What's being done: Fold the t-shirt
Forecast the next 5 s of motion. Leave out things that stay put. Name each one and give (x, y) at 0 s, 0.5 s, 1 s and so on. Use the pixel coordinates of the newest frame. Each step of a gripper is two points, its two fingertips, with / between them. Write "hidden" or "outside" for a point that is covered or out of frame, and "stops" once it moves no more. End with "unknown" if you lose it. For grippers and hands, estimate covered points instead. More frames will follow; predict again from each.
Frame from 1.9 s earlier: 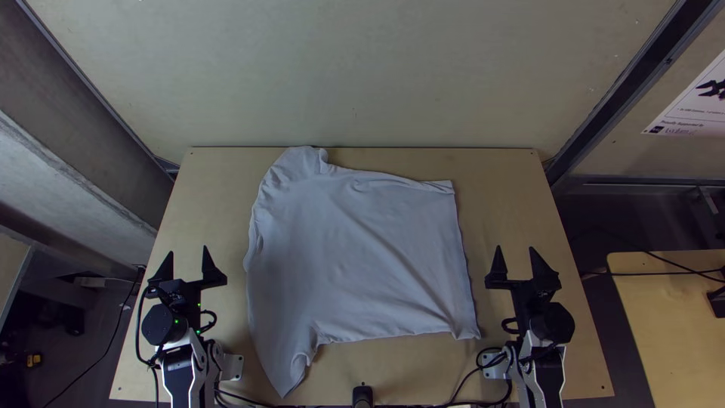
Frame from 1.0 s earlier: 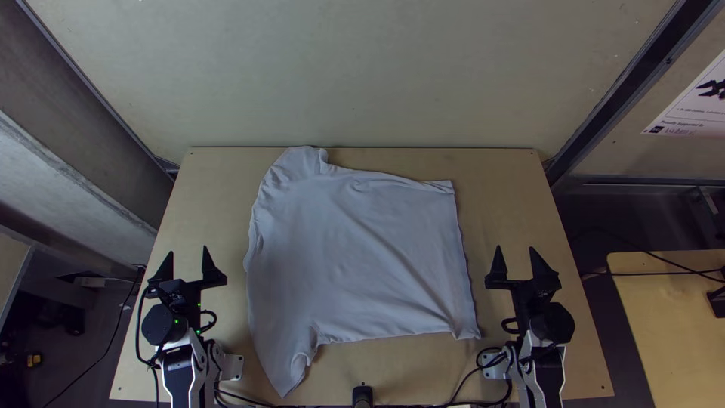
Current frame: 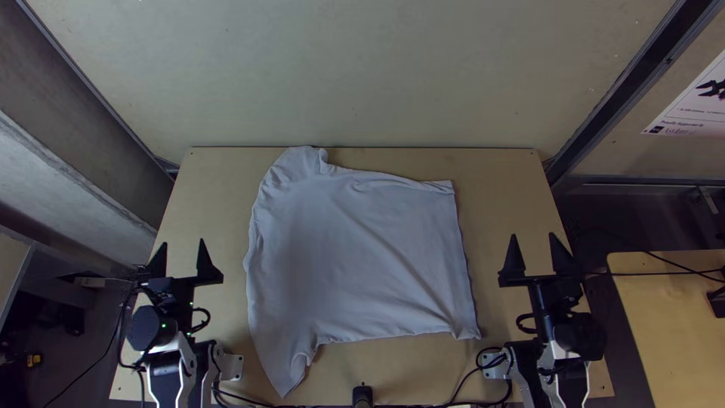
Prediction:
robot's left gripper: (167, 241)/(207, 238) (149, 185)/(194, 184) (168, 127)/(211, 129) (208, 119)/(244, 119) (239, 137)/(268, 137) (257, 152)/(283, 154) (260, 163)/(285, 164) stops
robot's right gripper: (510, 233)/(550, 231) (523, 188)/(567, 186) (521, 130)/(564, 132) (500, 117)/(538, 124) (484, 132)/(516, 139) (478, 144)/(508, 152) (480, 148)/(508, 158) (467, 172)/(494, 183) (446, 177)/(473, 186) (440, 181)/(466, 189) (437, 187)/(463, 194)

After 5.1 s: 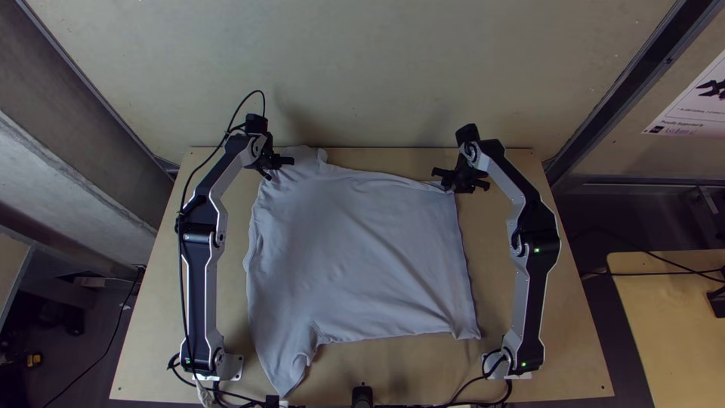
light grey t-shirt: (347, 260) (347, 260) (347, 260) (347, 260) (348, 262) (349, 267) (349, 272) stops
robot's left gripper: (269, 165)/(274, 165) (272, 165)/(272, 165) (269, 154)/(269, 154) (263, 157)/(263, 157) (258, 170)/(258, 170) (252, 181)/(252, 181) (236, 204)/(261, 203) (250, 228)/(250, 228) (232, 243)/(261, 239) (225, 226)/(255, 223) (244, 271)/(275, 280)
robot's right gripper: (437, 186)/(463, 193) (435, 185)/(461, 192) (434, 161)/(459, 167) (436, 165)/(462, 171) (442, 171)/(469, 176) (447, 183)/(475, 188) (450, 195)/(479, 200) (451, 217)/(480, 221) (450, 230)/(479, 232) (466, 216)/(499, 221) (475, 229)/(509, 237)

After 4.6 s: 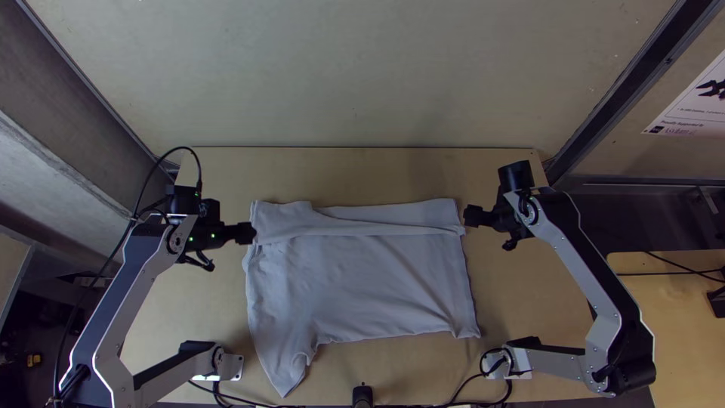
light grey t-shirt: (349, 277) (349, 277) (349, 277) (349, 277) (350, 277) (350, 277) (350, 276) (350, 275) (350, 272) (351, 260) (352, 246)
robot's left gripper: (226, 234)/(256, 232) (244, 281)/(274, 293) (235, 323)/(264, 340) (239, 342)/(267, 361) (249, 342)/(275, 363) (252, 336)/(278, 356) (252, 331)/(278, 350) (251, 329)/(278, 346) (249, 306)/(279, 319) (242, 289)/(242, 289) (245, 250)/(245, 250)
robot's right gripper: (469, 219)/(502, 225) (475, 229)/(509, 237) (475, 232)/(509, 241) (475, 232)/(508, 242) (468, 265)/(502, 271) (467, 312)/(501, 308) (462, 334)/(495, 328) (458, 340)/(489, 332) (454, 332)/(484, 321) (458, 305)/(490, 299) (451, 263)/(483, 259)

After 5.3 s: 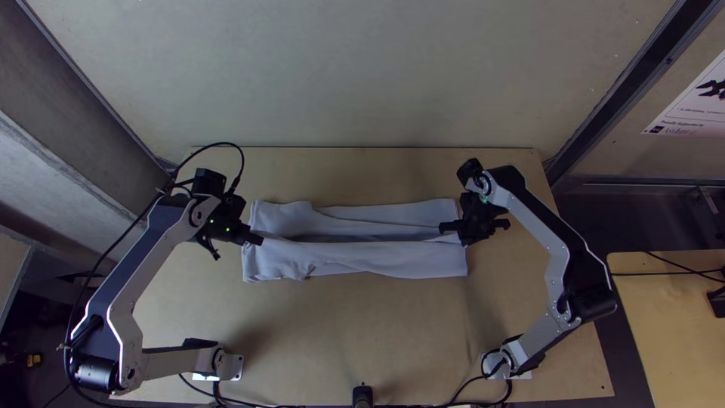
light grey t-shirt: (352, 240) (352, 238) (352, 235) (352, 233) (352, 233) (352, 233) (353, 233) (353, 233) (354, 233) (357, 233) (335, 232)
robot's left gripper: (246, 236)/(246, 236) (252, 219)/(252, 219) (257, 206)/(257, 206) (250, 206)/(274, 215) (233, 201)/(260, 208) (227, 214)/(250, 211) (232, 229)/(246, 218) (242, 242)/(253, 229) (264, 242)/(275, 229) (283, 239)/(301, 232) (261, 237)/(285, 232)
robot's right gripper: (448, 246)/(479, 243) (444, 221)/(474, 221) (441, 213)/(470, 213) (439, 215)/(467, 215) (449, 200)/(478, 201) (461, 175)/(493, 178) (483, 158)/(518, 165) (477, 172)/(511, 179) (476, 176)/(510, 183) (478, 183)/(513, 190) (473, 191)/(506, 199)

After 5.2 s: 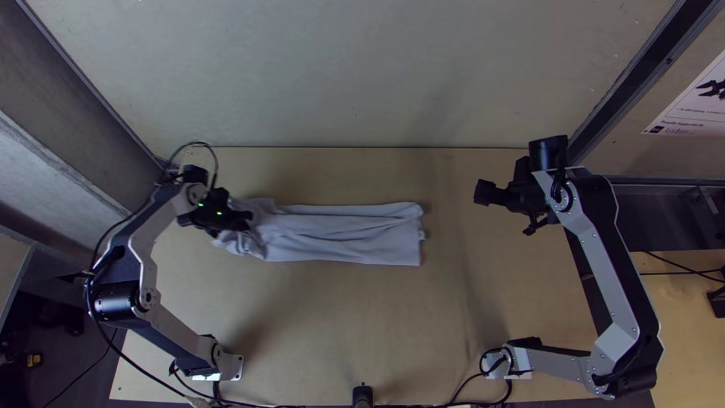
light grey t-shirt: (319, 232) (254, 230) (262, 228) (278, 229) (293, 232) (298, 232) stops
robot's left gripper: (232, 232)/(258, 228) (160, 222)/(191, 223) (173, 203)/(206, 217) (209, 195)/(239, 214) (252, 199)/(278, 220) (278, 212)/(301, 234) (362, 209)/(388, 213) (343, 197)/(370, 203) (260, 144)/(294, 150) (170, 129)/(213, 132) (120, 185)/(168, 180)
robot's right gripper: (471, 194)/(505, 202) (475, 193)/(509, 201) (478, 196)/(512, 204) (483, 200)/(517, 208) (494, 205)/(528, 214) (492, 207)/(526, 216) (481, 212)/(515, 219) (492, 186)/(526, 193) (531, 131)/(573, 137) (587, 122)/(639, 130) (590, 190)/(645, 197)

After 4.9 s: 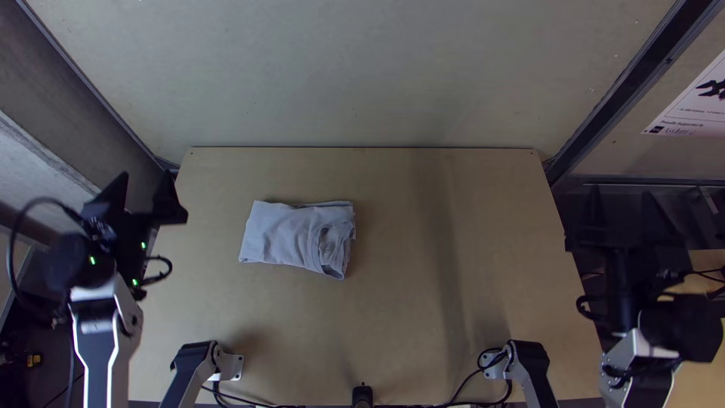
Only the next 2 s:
robot's left gripper: (121, 168)/(170, 164) (137, 230)/(183, 225) (165, 240)/(204, 235) (181, 251)/(217, 247) (180, 251)/(217, 247)
robot's right gripper: (591, 178)/(646, 186) (570, 236)/(619, 240) (533, 231)/(575, 234) (504, 243)/(538, 247) (504, 244)/(538, 249)

